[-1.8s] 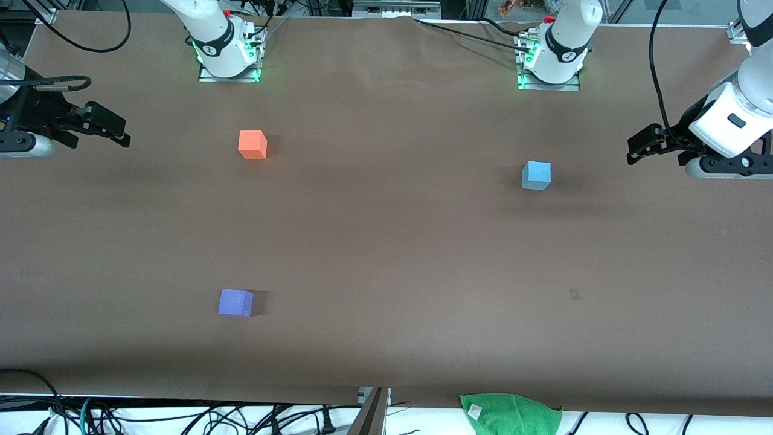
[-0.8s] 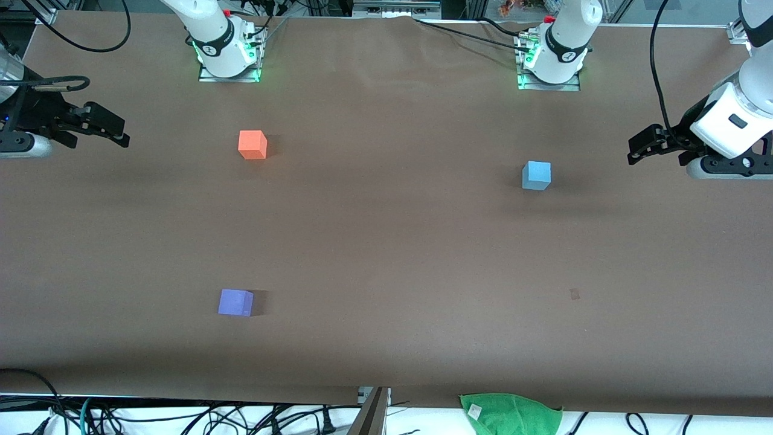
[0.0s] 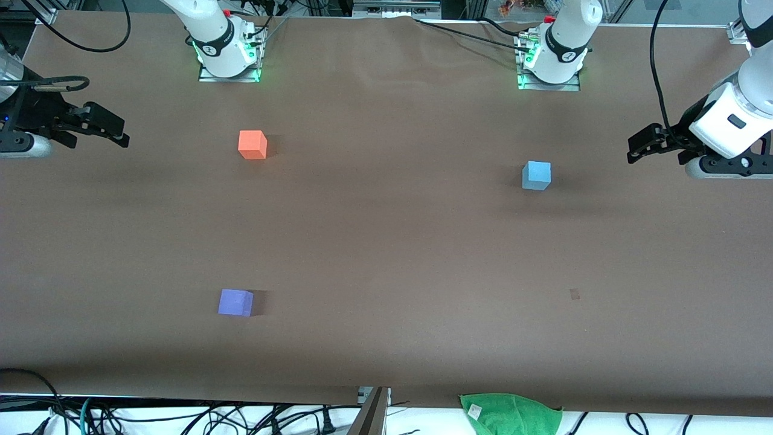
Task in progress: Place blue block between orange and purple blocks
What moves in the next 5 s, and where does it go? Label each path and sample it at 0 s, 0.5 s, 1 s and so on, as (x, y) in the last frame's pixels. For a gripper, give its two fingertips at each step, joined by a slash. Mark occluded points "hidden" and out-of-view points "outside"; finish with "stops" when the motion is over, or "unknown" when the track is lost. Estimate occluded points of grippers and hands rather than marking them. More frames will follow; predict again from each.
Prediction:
robot's left gripper: (630, 159)/(676, 159) (630, 156)/(676, 156) (627, 147)/(673, 147) (598, 154)/(639, 155) (542, 180)/(576, 181) (527, 178)/(558, 178) (519, 171)/(549, 174) (523, 173)/(542, 175) (512, 180)/(534, 185) (434, 199)/(456, 203) (390, 211)/(409, 214)

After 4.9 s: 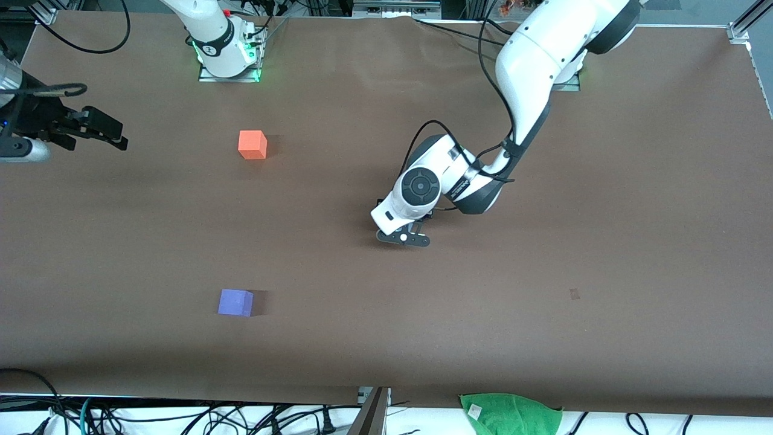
robot's left gripper: (391, 211)/(411, 214) (387, 209)/(407, 213) (399, 215)/(432, 219) (468, 216)/(510, 214) (552, 206)/(598, 200) (622, 168)/(673, 173) (639, 162)/(687, 166) stops
robot's right gripper: (76, 145)/(123, 145) (82, 154)/(128, 154) (98, 166)/(142, 166) (128, 183)/(169, 182) (219, 190)/(259, 192) (355, 200)/(389, 202) (370, 208)/(403, 208) (381, 210)/(413, 208) (388, 217)/(416, 216) (381, 226)/(401, 226) (295, 243)/(316, 242)

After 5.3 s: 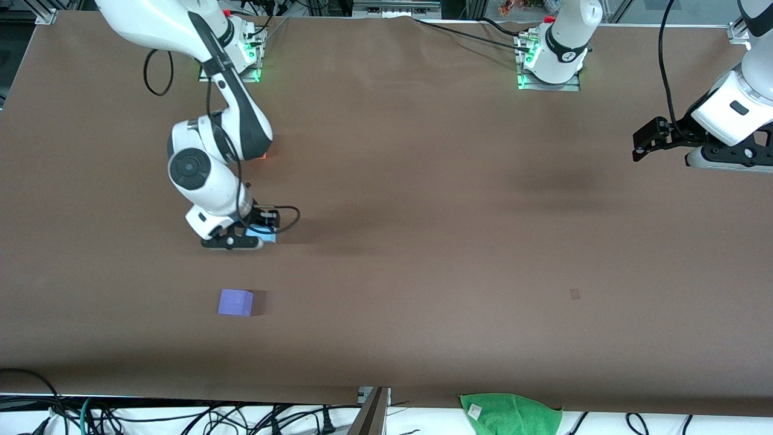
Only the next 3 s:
blue block: (262, 230) (251, 214) stops
robot's right gripper: (251, 229)/(271, 229) (240, 213)/(259, 214) (234, 213)/(258, 214) (228, 215)/(260, 217) (191, 193)/(227, 196) (135, 151)/(179, 151) (91, 148)/(138, 145)

